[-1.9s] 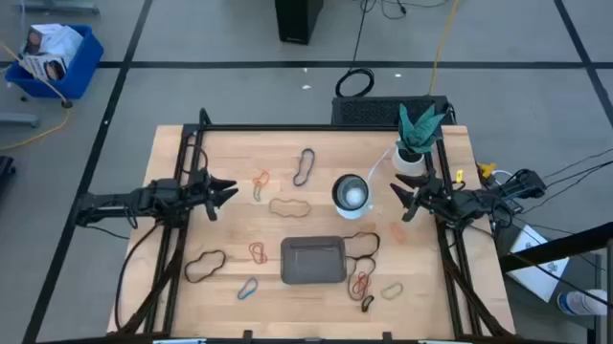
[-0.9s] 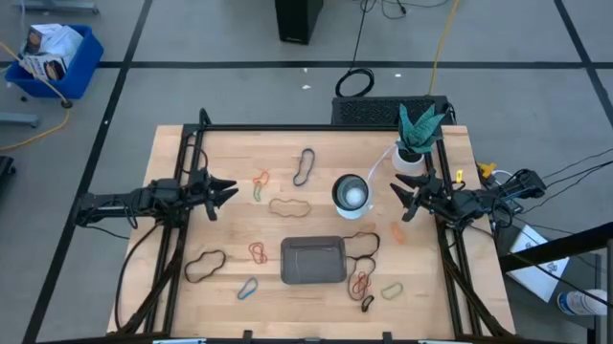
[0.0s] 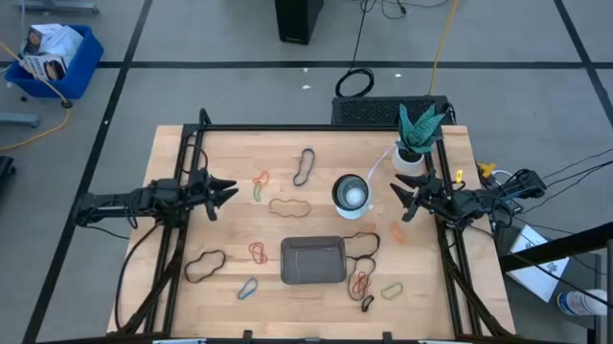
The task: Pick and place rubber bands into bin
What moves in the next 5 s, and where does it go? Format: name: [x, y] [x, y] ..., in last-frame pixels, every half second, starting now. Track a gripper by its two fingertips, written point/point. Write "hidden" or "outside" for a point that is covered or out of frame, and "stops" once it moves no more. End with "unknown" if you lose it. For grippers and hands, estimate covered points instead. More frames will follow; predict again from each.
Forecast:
robot's right gripper: [388, 187]/[393, 179] [388, 187]/[393, 179] [388, 187]/[393, 178] [388, 187]/[393, 178] [394, 178]/[400, 169] [378, 172]/[385, 161] [359, 234]/[358, 221] [365, 256]/[364, 245] [369, 257]/[367, 246] [372, 256]/[371, 250] [371, 257]/[371, 257]

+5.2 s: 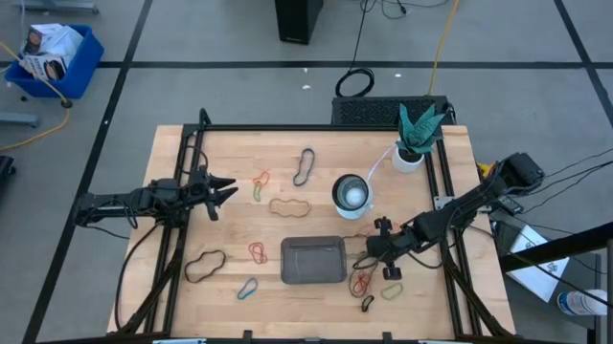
black rubber band: [361, 246] [357, 247] [335, 248] [313, 255] [303, 265] [302, 264] stops
robot's left gripper: [236, 182]/[238, 189] [236, 182]/[238, 189] [236, 182]/[238, 189] [236, 182]/[238, 189] [236, 182]/[238, 189] [236, 182]/[238, 189] [236, 182]/[238, 189] [236, 182]/[238, 189] [236, 181]/[238, 189] [245, 186]/[246, 195] [274, 196]/[274, 206]
robot's right gripper: [371, 255]/[371, 255] [359, 244]/[359, 244] [340, 234]/[340, 234] [310, 242]/[310, 242] [307, 253]/[307, 253] [310, 256]/[310, 256] [309, 258]/[309, 255] [313, 253]/[314, 243] [348, 238]/[347, 227] [370, 228]/[368, 217] [374, 226]/[373, 215]

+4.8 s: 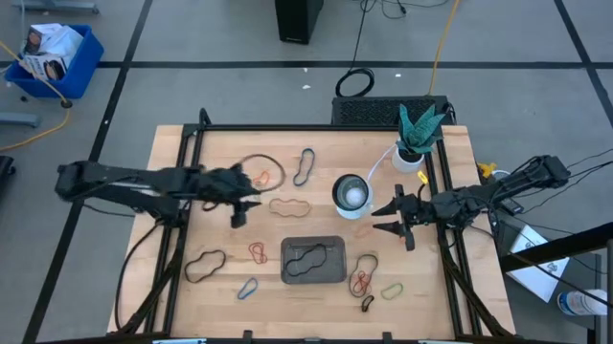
tan rubber band: [289, 207] [289, 207] [289, 207] [289, 207] [288, 201] [271, 179] [285, 213] [302, 244] [311, 258] [311, 262] [311, 266]
robot's left gripper: [263, 195]/[263, 204] [277, 203]/[276, 212] [275, 208]/[274, 217] [274, 213]/[274, 213] [275, 204]/[275, 204] [272, 184]/[272, 185] [277, 214]/[277, 214] [308, 247]/[308, 247] [312, 260]/[312, 261] [312, 263]/[312, 266] [313, 255]/[313, 265]

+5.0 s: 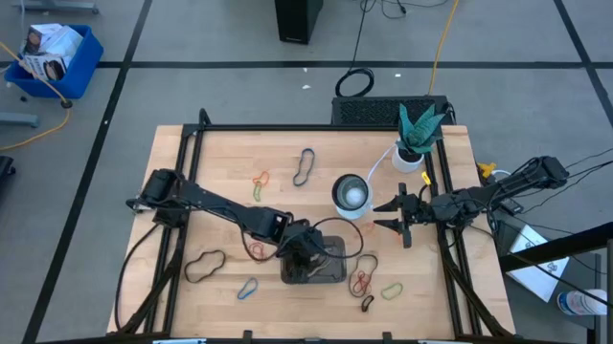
black rubber band: [205, 266] [205, 266] [205, 266] [205, 266] [205, 266] [205, 266] [205, 266] [216, 263] [233, 258] [251, 253] [272, 245]
robot's left gripper: [313, 255]/[313, 265] [289, 240]/[288, 252] [218, 233]/[223, 244] [215, 252]/[221, 261] [214, 262]/[221, 270] [214, 262]/[221, 270] [213, 264]/[220, 272] [215, 267]/[218, 270] [222, 265]/[223, 266] [249, 254]/[249, 254] [273, 240]/[273, 240]

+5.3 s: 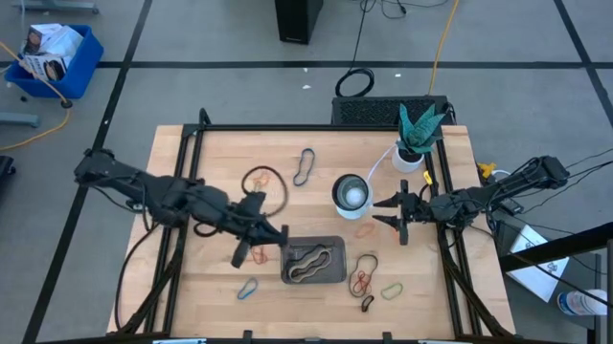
black rubber band: [284, 240] hidden [314, 254] [315, 256] [315, 257] [315, 256] [312, 249] [314, 245] [317, 244] [320, 252] [320, 252]
robot's left gripper: [287, 241]/[287, 241] [308, 251]/[308, 251] [313, 258]/[313, 258] [311, 259]/[311, 260] [311, 258]/[312, 260] [312, 257]/[312, 259] [309, 243]/[309, 245] [303, 225]/[304, 231] [300, 224]/[302, 233] [280, 215]/[282, 225] [249, 242]/[251, 251]
robot's right gripper: [373, 216]/[373, 206] [373, 216]/[373, 206] [373, 219]/[373, 210] [374, 224]/[373, 215] [374, 225]/[373, 215] [374, 230]/[373, 219] [376, 226]/[374, 215] [369, 227]/[367, 215] stops

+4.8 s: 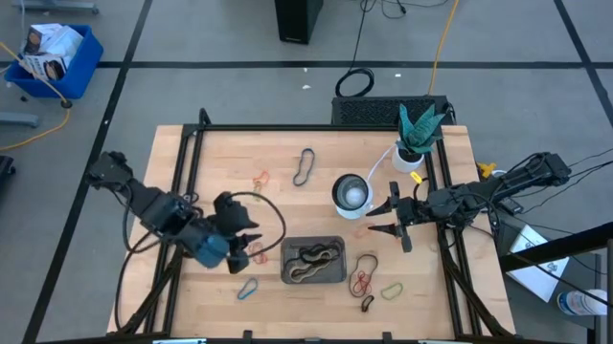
robot's left gripper: [260, 227]/[262, 237] [236, 248]/[240, 255] [242, 263]/[246, 269] [253, 270]/[255, 277] [250, 268]/[252, 276] [244, 271]/[248, 277] [242, 277]/[246, 283] [247, 279]/[251, 286] [249, 281]/[252, 288] [252, 284]/[252, 285] [251, 289]/[251, 289]

